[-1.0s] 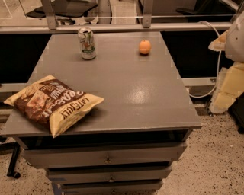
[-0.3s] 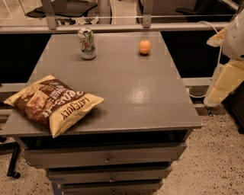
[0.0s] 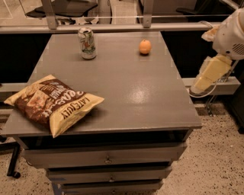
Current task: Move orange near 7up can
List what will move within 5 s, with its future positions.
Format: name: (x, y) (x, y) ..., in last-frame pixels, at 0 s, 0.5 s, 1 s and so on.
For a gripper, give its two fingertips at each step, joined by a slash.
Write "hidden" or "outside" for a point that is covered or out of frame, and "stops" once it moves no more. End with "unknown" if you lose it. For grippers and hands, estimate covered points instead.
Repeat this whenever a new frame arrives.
orange: (145, 47) (145, 47) (145, 47) (145, 47) (145, 47) (145, 47) (145, 47) (144, 47) (143, 46) (140, 41) (138, 36)
robot gripper: (193, 91)/(202, 37) (174, 71)/(191, 28) (158, 57)/(179, 25) (148, 55)/(169, 27) (140, 54)/(159, 32) (136, 54)/(155, 36) (135, 54)/(151, 38) (136, 50)/(143, 42) (136, 47)/(140, 41) (133, 43)/(137, 36) (132, 38)/(136, 30)

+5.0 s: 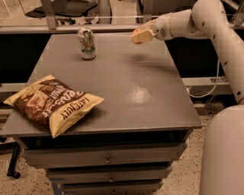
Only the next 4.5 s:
orange: (138, 36) (128, 36) (111, 37) (105, 43) (101, 47) stops
robot gripper: (132, 38)/(136, 30) (122, 38)/(126, 30) (106, 38)/(110, 30) (99, 44)/(104, 36) (95, 48)/(100, 41) (93, 51)/(98, 43) (94, 52)/(100, 45) (94, 52)/(100, 44) (91, 57)/(106, 40) (96, 58)/(114, 38)

